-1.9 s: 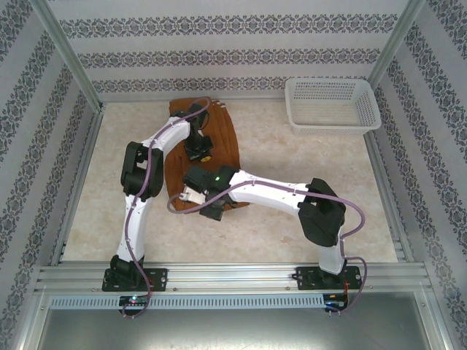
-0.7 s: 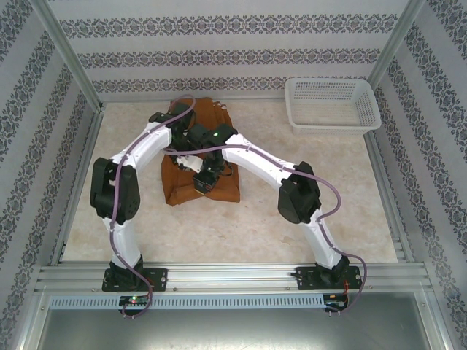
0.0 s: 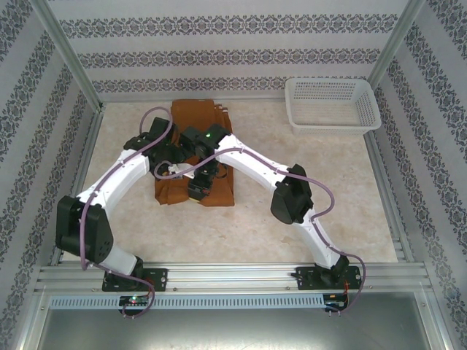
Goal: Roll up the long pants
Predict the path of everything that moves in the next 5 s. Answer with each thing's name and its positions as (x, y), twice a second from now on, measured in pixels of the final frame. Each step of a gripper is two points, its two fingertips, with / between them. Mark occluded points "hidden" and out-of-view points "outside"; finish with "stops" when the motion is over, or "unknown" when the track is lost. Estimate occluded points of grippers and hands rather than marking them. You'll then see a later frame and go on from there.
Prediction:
robot's left gripper: (167, 172)/(188, 156) (135, 168)/(155, 147) (144, 178)/(153, 171) (149, 175)/(156, 169) (147, 170)/(153, 165) (157, 173)/(157, 173) (173, 186)/(173, 186) (170, 189)/(170, 188) (172, 180)/(172, 180) (164, 175)/(164, 175) (161, 165)/(161, 165)
robot's right gripper: (196, 198)/(196, 198) (188, 189)/(189, 189) (205, 183)/(205, 183) (195, 182)/(196, 181) (184, 180)/(185, 180) (190, 182)/(190, 182) (190, 181)/(190, 181) (191, 182)/(200, 177) (215, 171)/(215, 171) (206, 209)/(214, 192) (199, 211)/(202, 192)

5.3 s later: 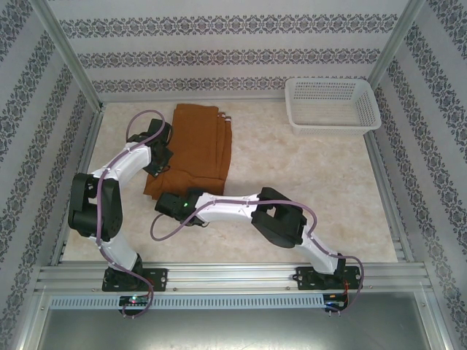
robot's left gripper: (159, 165)/(159, 165) (157, 165)/(157, 165) (153, 164)/(153, 164) (148, 162)/(148, 162) (141, 158)/(141, 158) (145, 164)/(145, 164) (168, 164)/(168, 164) (182, 171)/(182, 171) (172, 174)/(172, 174) (164, 173)/(164, 173) (163, 173)/(163, 173)
robot's right gripper: (196, 212)/(198, 193) (190, 196)/(190, 196) (197, 192)/(197, 191) (191, 193)/(191, 192) (196, 188)/(196, 187) (196, 180)/(196, 180) (202, 181)/(203, 181) (203, 181)/(203, 181) (200, 182)/(206, 180) (205, 184)/(216, 171) (198, 208)/(201, 191)

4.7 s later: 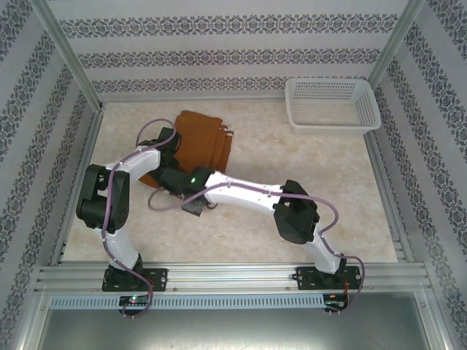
brown long pants: (193, 158) (193, 157) (191, 155) (187, 153) (190, 169) (192, 173) (194, 171) (196, 170) (197, 167) (199, 163) (204, 156)
robot's left gripper: (163, 173)/(163, 173) (163, 173)/(163, 173) (163, 173)/(163, 173) (161, 168)/(161, 168) (156, 165)/(156, 165) (155, 163)/(155, 163) (162, 162)/(162, 162) (168, 176)/(168, 176) (175, 170)/(175, 170) (177, 166)/(177, 166) (176, 164)/(176, 164)
robot's right gripper: (197, 203)/(204, 187) (200, 207)/(202, 190) (199, 194)/(199, 190) (203, 190)/(203, 189) (198, 201)/(199, 200) (203, 194)/(204, 194) (204, 192)/(205, 192) (205, 190)/(206, 190) (203, 188)/(208, 188) (200, 193)/(213, 178) (200, 202)/(208, 185)

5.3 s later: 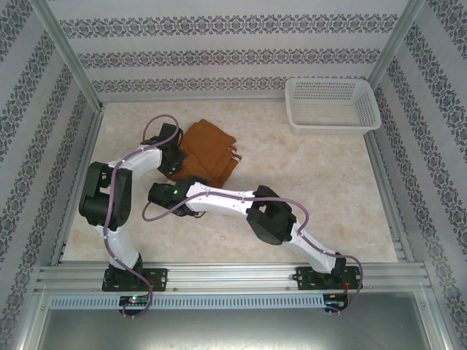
brown long pants: (205, 154) (203, 150) (201, 150) (197, 168) (201, 167) (203, 165) (204, 164) (204, 164) (204, 163) (206, 161) (207, 158)
robot's left gripper: (175, 165)/(175, 165) (174, 164)/(174, 164) (171, 156)/(171, 156) (152, 143)/(152, 143) (158, 156)/(158, 156) (178, 156)/(178, 156) (186, 154)/(186, 154) (184, 142)/(184, 142) (194, 152)/(194, 152) (197, 149)/(197, 149) (196, 149)/(196, 149)
robot's right gripper: (198, 200)/(203, 182) (203, 186)/(204, 184) (204, 183)/(206, 180) (196, 192)/(199, 191) (214, 183)/(216, 183) (212, 183)/(214, 183) (209, 182)/(211, 183) (209, 183)/(211, 184) (211, 183)/(213, 183) (203, 186)/(221, 173) (196, 187)/(207, 168)

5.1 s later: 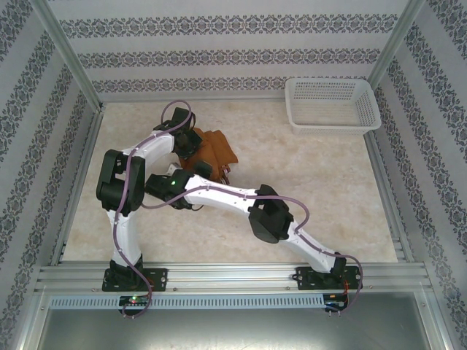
brown long pants: (207, 157) (208, 157) (212, 153) (217, 148) (222, 143) (224, 150) (226, 158) (230, 157) (232, 157) (234, 157) (236, 158)
robot's left gripper: (196, 149)/(196, 149) (196, 149)/(196, 149) (196, 149)/(196, 149) (196, 147)/(196, 147) (193, 148)/(193, 148) (182, 144)/(182, 144) (181, 143)/(181, 143) (183, 145)/(183, 145) (212, 137)/(212, 137) (211, 142)/(220, 130) (215, 144)/(231, 128)
robot's right gripper: (197, 187)/(207, 168) (186, 191)/(197, 172) (193, 197)/(202, 179) (200, 178)/(204, 165) (223, 165)/(224, 163) (219, 171)/(221, 169) (226, 167)/(229, 167) (229, 168)/(231, 169) stops

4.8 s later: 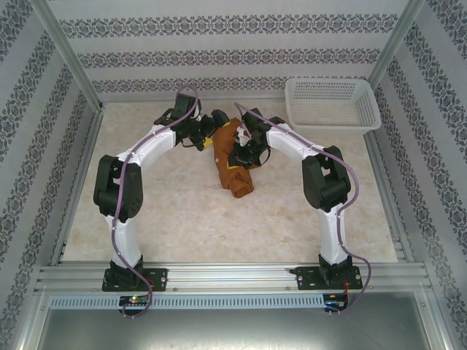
brown long pants: (235, 157) (239, 158) (241, 159) (237, 158) (235, 158) (235, 157) (235, 157) (238, 156) (251, 153) (267, 152) (265, 156)
robot's left gripper: (212, 141)/(228, 124) (216, 148)/(233, 133) (216, 152)/(233, 138) (214, 152)/(231, 138) (201, 148)/(217, 132) (163, 126)/(177, 108) (157, 131)/(171, 112) (157, 131)/(171, 112) stops
robot's right gripper: (231, 168)/(233, 169) (232, 168)/(234, 168) (230, 166)/(253, 161) (225, 155)/(248, 143) (220, 171)/(241, 159) (208, 164)/(231, 153) (210, 170)/(230, 158) (213, 163)/(230, 150) (237, 160)/(248, 150) (260, 154)/(265, 152) (252, 151)/(257, 153)

